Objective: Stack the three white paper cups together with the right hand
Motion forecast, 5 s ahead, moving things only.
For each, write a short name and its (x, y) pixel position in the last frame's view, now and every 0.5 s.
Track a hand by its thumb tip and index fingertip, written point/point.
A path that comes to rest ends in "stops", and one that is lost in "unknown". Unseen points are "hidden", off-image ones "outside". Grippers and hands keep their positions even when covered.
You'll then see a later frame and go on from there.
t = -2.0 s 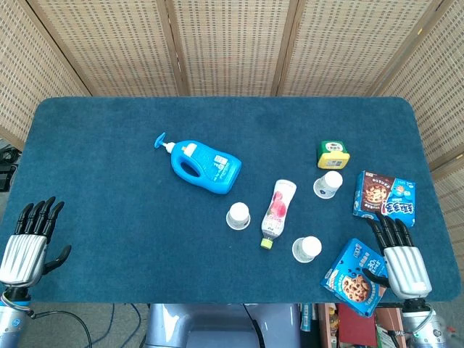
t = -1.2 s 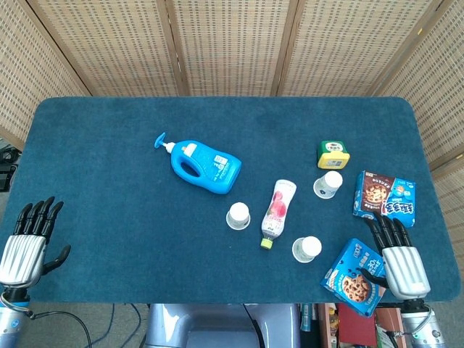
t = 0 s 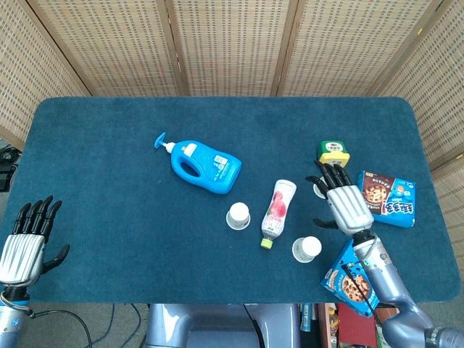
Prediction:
white paper cup: (238, 216) (238, 216) (238, 216) (238, 216) (238, 216) (238, 217) (238, 216) (242, 206) (271, 197) (311, 212) (325, 232)
left robot hand: (68, 245)/(61, 202) (69, 245)/(62, 201) (69, 245)/(62, 201) (69, 244)/(62, 200) (71, 244)/(64, 199) (72, 244)/(65, 199) (73, 244)/(67, 200) (74, 245)/(68, 200) (76, 246)/(70, 202) stops
right robot hand: (314, 220)/(306, 178) (283, 219)/(273, 179) (263, 225)/(251, 184) (250, 228)/(237, 189) (243, 228)/(232, 193) (242, 228)/(234, 199) (240, 226)/(234, 200) (244, 216)/(238, 190) (273, 209)/(269, 182) (312, 224)/(311, 197) (326, 245)/(327, 219)

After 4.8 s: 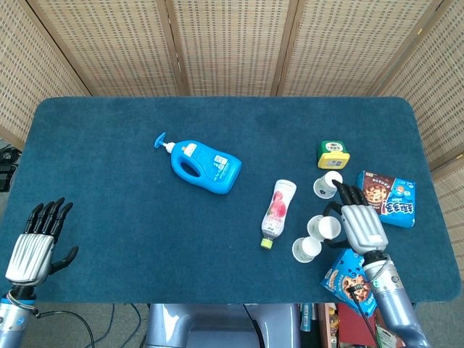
white paper cup: (324, 228) (327, 239) (321, 242) (313, 247) (309, 248) stops
right robot hand: (325, 241)/(325, 215) (328, 251)/(329, 225) (322, 255)/(323, 228) (315, 260)/(315, 233) (318, 262)/(314, 217) (321, 241)/(316, 195) (324, 215)/(321, 175) (328, 199)/(326, 165) (330, 194)/(330, 165) (329, 194)/(331, 170) (328, 190)/(329, 168)

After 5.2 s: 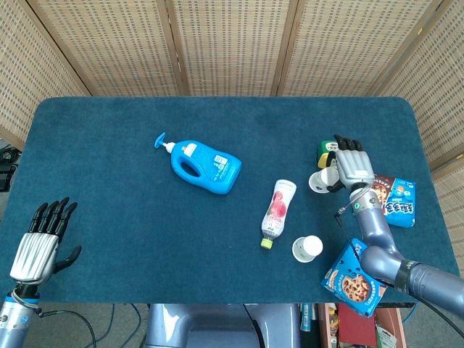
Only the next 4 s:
white paper cup: (324, 180) (328, 194) (331, 216) (329, 237) (324, 243) (318, 245) (310, 247) stops
right robot hand: (328, 188)/(328, 165) (332, 204)/(332, 178) (335, 227)/(337, 200) (334, 248)/(335, 221) (329, 254)/(329, 228) (324, 257)/(323, 230) (326, 255)/(321, 202) (339, 254)/(335, 200) (362, 257)/(364, 207)

